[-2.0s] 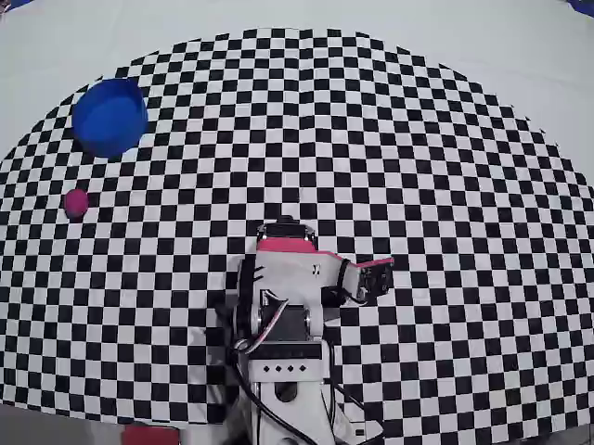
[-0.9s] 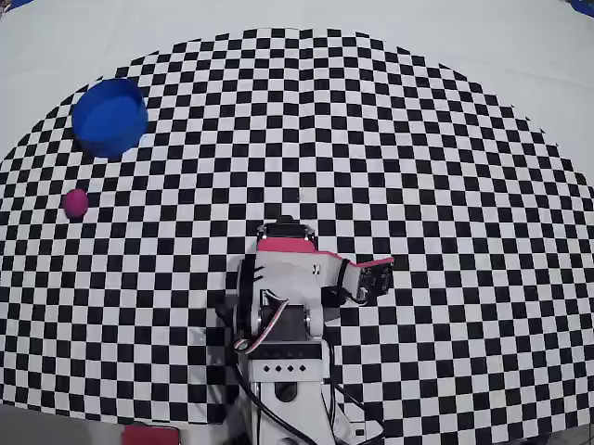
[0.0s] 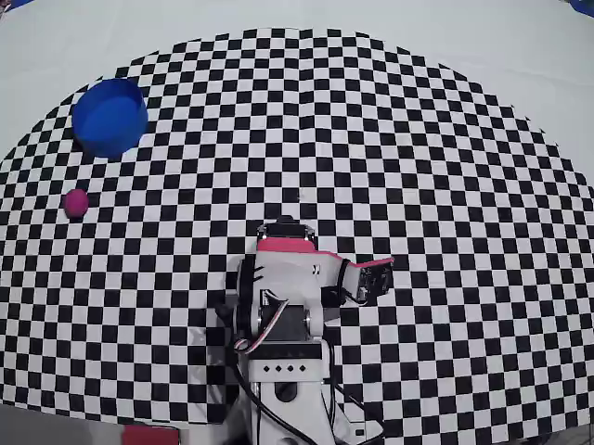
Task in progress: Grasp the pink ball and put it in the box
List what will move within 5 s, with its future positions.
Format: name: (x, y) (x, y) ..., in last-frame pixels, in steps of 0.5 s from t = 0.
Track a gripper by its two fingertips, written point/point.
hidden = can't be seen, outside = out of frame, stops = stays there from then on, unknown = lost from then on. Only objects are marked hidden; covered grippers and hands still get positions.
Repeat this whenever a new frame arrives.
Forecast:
gripper: (290, 199)/(290, 199) (290, 199)/(290, 199) (290, 199)/(290, 199) (290, 199)/(290, 199) (290, 199)/(290, 199) (290, 200)/(290, 200) (290, 200)/(290, 200) (290, 194)/(290, 193) (290, 136)/(290, 136) (297, 121)/(296, 121) (302, 108)/(301, 108)

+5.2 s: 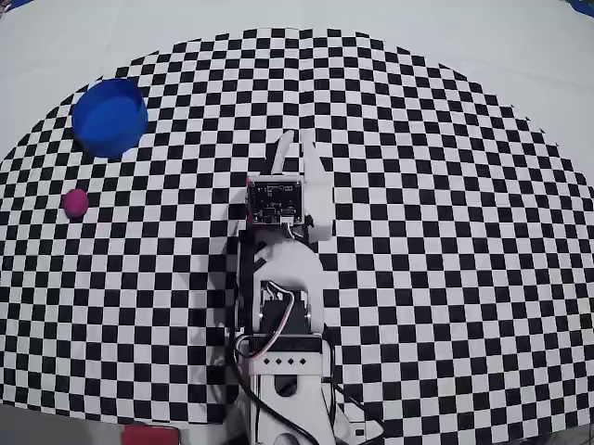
gripper: (302, 107)/(301, 107) (300, 105)/(251, 109) (279, 108)/(230, 115) (226, 116)/(180, 131) (160, 139)/(119, 166) (124, 162)/(87, 194) (117, 173)/(82, 207) (108, 184)/(76, 219) (111, 193)/(80, 227) (102, 187)/(73, 220) (96, 180)/(68, 213)

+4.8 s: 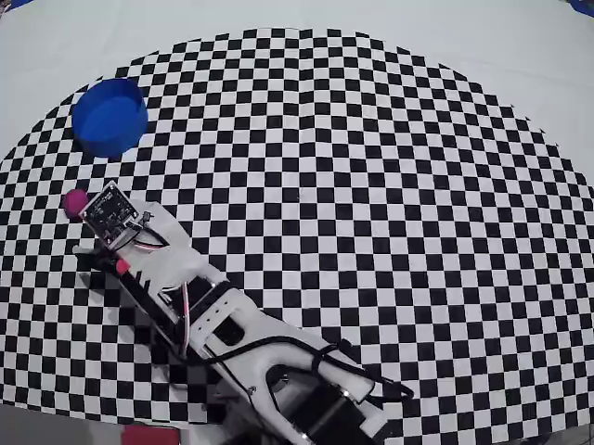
gripper: (99, 184)/(70, 217) (99, 175)/(71, 206) (98, 171)/(71, 201) (92, 167)/(66, 197) (87, 164)/(62, 192) (83, 159)/(59, 187) (82, 160)/(58, 187) (80, 162)/(56, 189) (77, 162)/(54, 190) (78, 169)/(56, 197) (73, 167)/(51, 194)

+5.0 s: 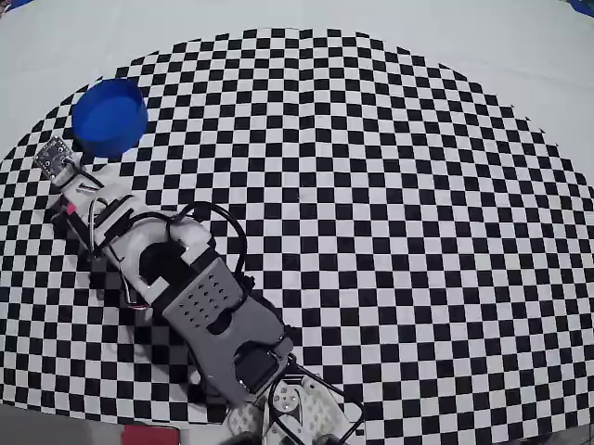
gripper: (73, 166)/(51, 194) (72, 165)/(50, 192) (71, 166)/(50, 192) (72, 167)/(51, 193) (72, 167)/(51, 193) (74, 169)/(52, 196) (75, 171)/(54, 198) (75, 171)/(67, 181) (76, 172)/(67, 182) (72, 167)/(64, 177) (64, 152)/(55, 163)

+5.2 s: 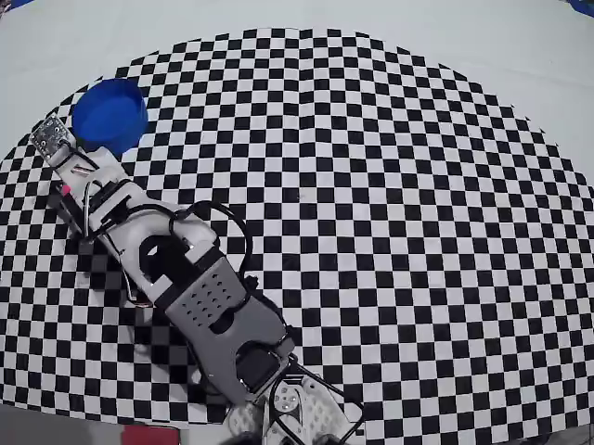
gripper: (68, 146)/(59, 157) (70, 136)/(61, 146) (68, 127)/(58, 138) (84, 114)/(74, 125) (105, 100)/(93, 109) (109, 83)/(97, 92) (111, 80)/(100, 89) (109, 76)/(98, 84) (108, 73)/(96, 81) stops

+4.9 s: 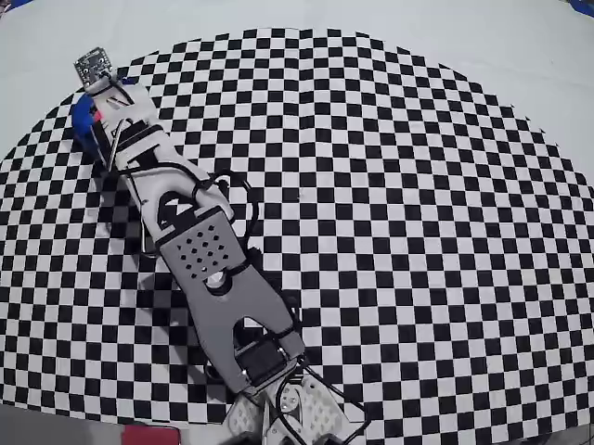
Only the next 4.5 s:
gripper: (109, 71)/(98, 79) (113, 73)/(102, 81) (110, 68)/(99, 76) (109, 64)/(98, 72) (109, 63)/(98, 71) (111, 69)/(100, 77) (111, 69)/(100, 77) (111, 69)/(100, 77) (110, 69)/(82, 90) (105, 52)/(74, 71)

